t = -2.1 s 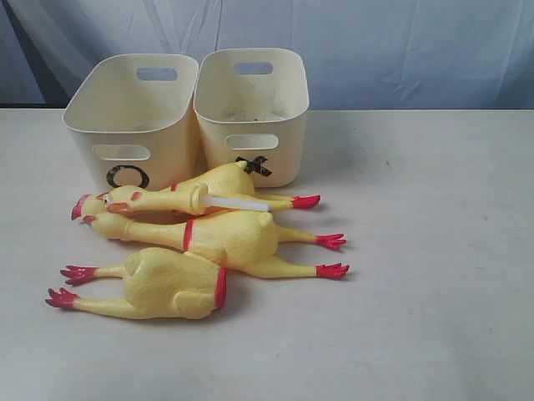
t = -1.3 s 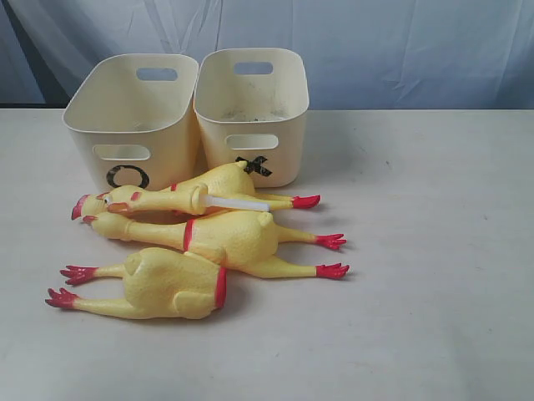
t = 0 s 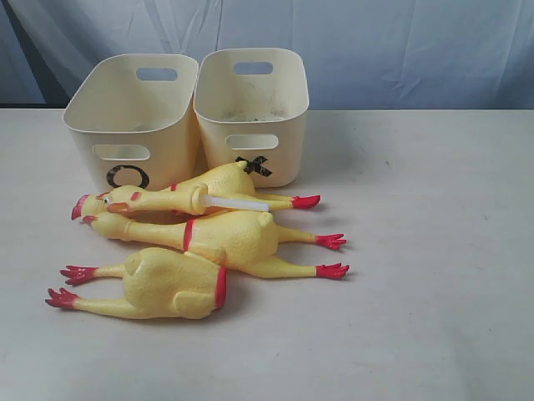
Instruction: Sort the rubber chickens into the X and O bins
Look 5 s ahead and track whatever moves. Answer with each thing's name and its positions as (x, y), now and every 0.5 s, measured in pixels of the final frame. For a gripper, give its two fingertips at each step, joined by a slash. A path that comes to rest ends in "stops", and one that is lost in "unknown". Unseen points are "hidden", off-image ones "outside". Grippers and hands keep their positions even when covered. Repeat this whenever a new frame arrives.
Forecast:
robot's right gripper: outside outside outside outside outside outside outside outside outside (449, 90)/(449, 90) (359, 141)/(359, 141)

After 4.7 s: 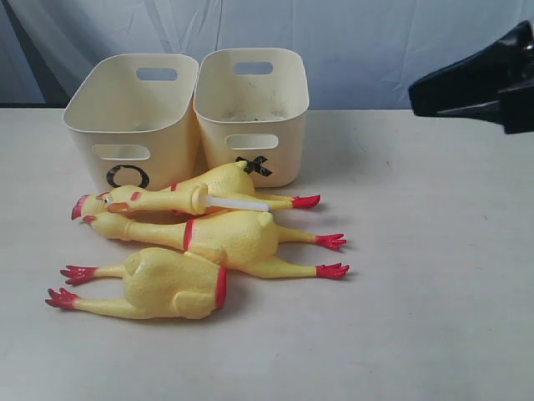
rubber chicken head with white tube: (172, 200) (172, 200) (172, 200) (172, 200) (172, 200) (172, 200) (172, 200) (168, 187) (165, 173) (165, 155) (168, 135)
robot's right gripper: (416, 97)/(416, 97) (319, 159)/(319, 159) (247, 174)/(257, 163) (215, 200)/(232, 176) (217, 211)/(230, 184) (217, 212)/(231, 185) (220, 209)/(228, 193) (222, 208)/(226, 199) (220, 197)/(222, 186) (196, 119)/(202, 108) (196, 110)/(202, 99)

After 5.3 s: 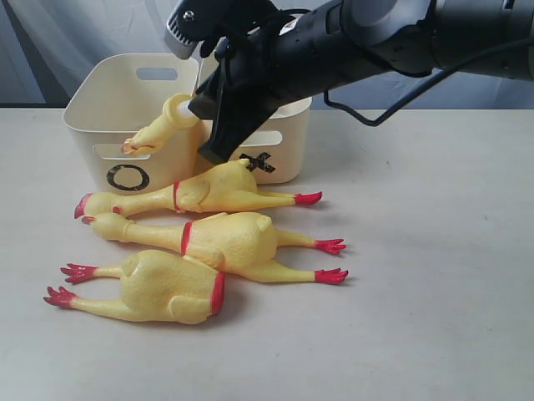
rubber chicken head with white tube: (170, 122) (191, 71) (214, 23) (230, 40) (246, 58) (260, 76) (258, 101) (256, 115) hidden hidden hidden
robot's right gripper: (196, 109)/(202, 98) (196, 65)/(203, 52) (241, 8)/outside (275, 34)/(284, 25) (270, 64)/(278, 57) (264, 72)/(272, 66) (254, 75)/(274, 64) (235, 61)/(264, 44) (209, 139)/(225, 113) (163, 241)/(177, 194) (164, 282)/(177, 236)

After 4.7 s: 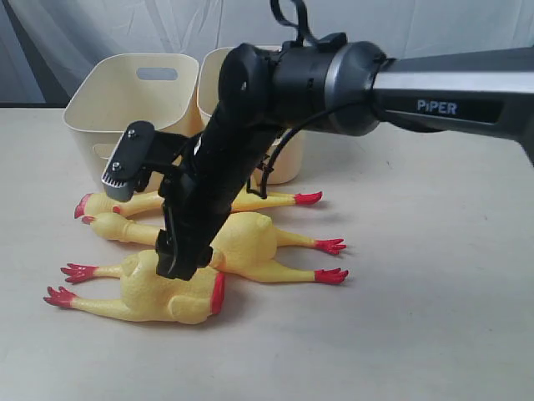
headless rubber chicken body: (154, 288) (154, 288) (155, 291) (156, 298) (140, 256) (105, 136) (112, 45) (187, 28) (235, 58) (238, 98) (242, 119)
robot's right gripper: (165, 269)/(176, 221) (164, 287)/(179, 242) (166, 292)/(180, 252) (172, 299)/(180, 274) (146, 293)/(156, 270) (104, 171)/(120, 149) (110, 22)/(132, 4) (194, 12)/outside (240, 77)/(259, 74) (233, 82)/(260, 77) (243, 22)/(247, 21)

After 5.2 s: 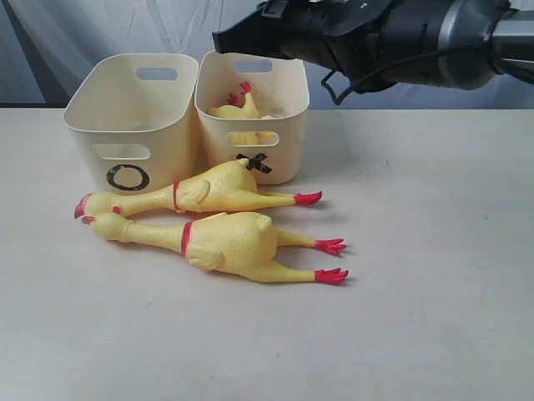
robot's left gripper: outside outside outside outside outside (5, 116)/(5, 116) (87, 122)/(87, 122) (89, 126)/(90, 127) (30, 139)/(31, 139) (101, 186)/(107, 200) (141, 208)/(138, 249)
robot's right gripper: (257, 20)/(257, 20) (319, 48)/(319, 48) (366, 87)/(366, 87) (415, 116)/(416, 116) (418, 132)/(419, 132) (501, 193)/(501, 193) outside outside (532, 250)/(532, 250) stops

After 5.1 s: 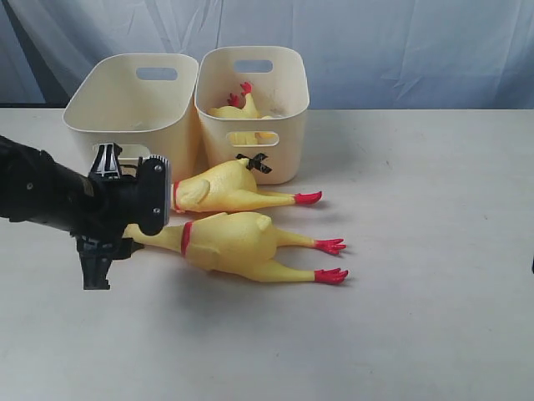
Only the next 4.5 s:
whole yellow rubber chicken: (221, 245) (221, 245) (221, 245) (221, 245) (221, 245) (215, 248) (191, 178) (167, 102) (135, 48) (97, 48)
robot's left gripper: (142, 208)/(139, 249) (151, 212)/(146, 251) (159, 220)/(152, 256) (163, 220)/(156, 256) (163, 231)/(160, 248) (156, 234)/(152, 250) (129, 238)/(126, 255) (140, 237)/(144, 253) (78, 100)/(95, 109) (51, 97)/(67, 108)
robot's right gripper: (532, 253)/(532, 253) (532, 254)/(532, 254) (531, 259)/(531, 258) (530, 261)/(530, 261) (530, 262)/(530, 262) stops

